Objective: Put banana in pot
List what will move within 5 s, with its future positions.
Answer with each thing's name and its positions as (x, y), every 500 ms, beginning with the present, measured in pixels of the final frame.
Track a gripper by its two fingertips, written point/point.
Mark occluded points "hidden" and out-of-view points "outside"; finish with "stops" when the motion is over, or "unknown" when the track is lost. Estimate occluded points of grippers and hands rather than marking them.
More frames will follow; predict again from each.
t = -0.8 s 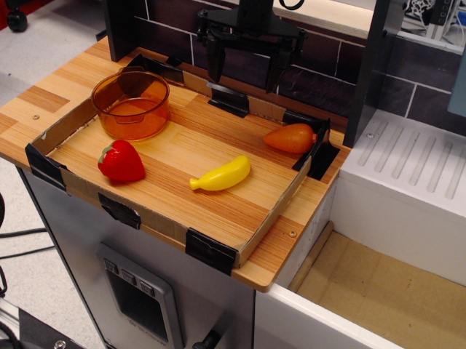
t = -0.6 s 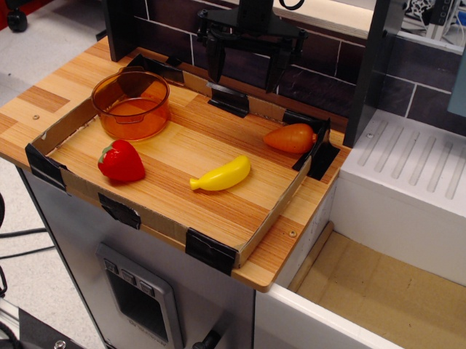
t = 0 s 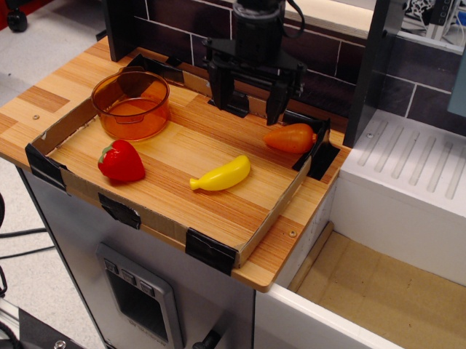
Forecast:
yellow toy banana: (223, 175) (223, 175) (223, 175) (223, 175) (225, 177) (224, 171) (207, 116) (167, 72) (151, 80) (142, 100) (143, 106)
black robot gripper: (221, 109)/(272, 124) (193, 122)/(241, 136) (199, 144)/(243, 159) (206, 167)/(246, 184) (219, 172)/(247, 189) (223, 166)/(244, 182) (205, 109)/(229, 124) (164, 67)/(187, 80) (148, 75)/(171, 88) (135, 90)/(161, 99) (140, 76)/(176, 85)

